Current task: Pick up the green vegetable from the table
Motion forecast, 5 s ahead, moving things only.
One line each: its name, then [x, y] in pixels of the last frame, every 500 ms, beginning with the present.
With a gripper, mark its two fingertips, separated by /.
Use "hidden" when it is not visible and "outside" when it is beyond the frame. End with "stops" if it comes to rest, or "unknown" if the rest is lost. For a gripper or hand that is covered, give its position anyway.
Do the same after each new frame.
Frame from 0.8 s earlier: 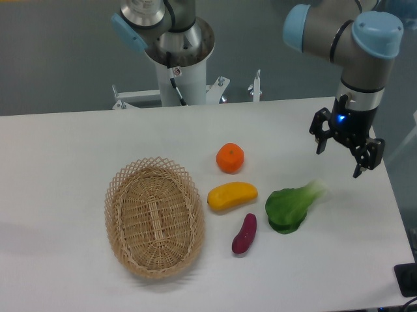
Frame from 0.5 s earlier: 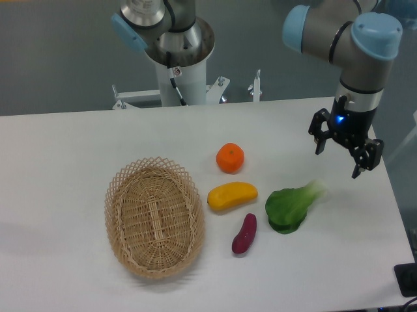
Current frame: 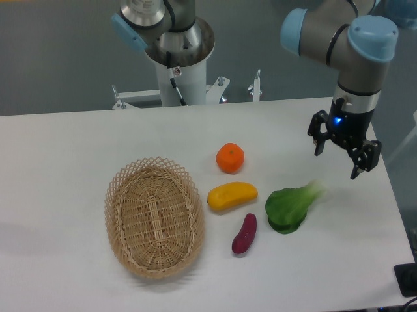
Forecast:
green bok choy: [292, 207] [292, 207] [292, 207] [292, 207] [292, 207] [292, 208] [295, 208] [301, 209] [308, 211] [292, 213] [286, 212]
gripper: [354, 175]/[321, 154] [351, 175]/[320, 153] [347, 194]/[319, 172] [334, 196]/[308, 175] [332, 199]/[307, 178] [328, 202]/[304, 181] [322, 198]/[311, 188] [330, 193]/[320, 185] [344, 196]/[331, 189] [314, 195]/[299, 189] [312, 193]/[296, 187]

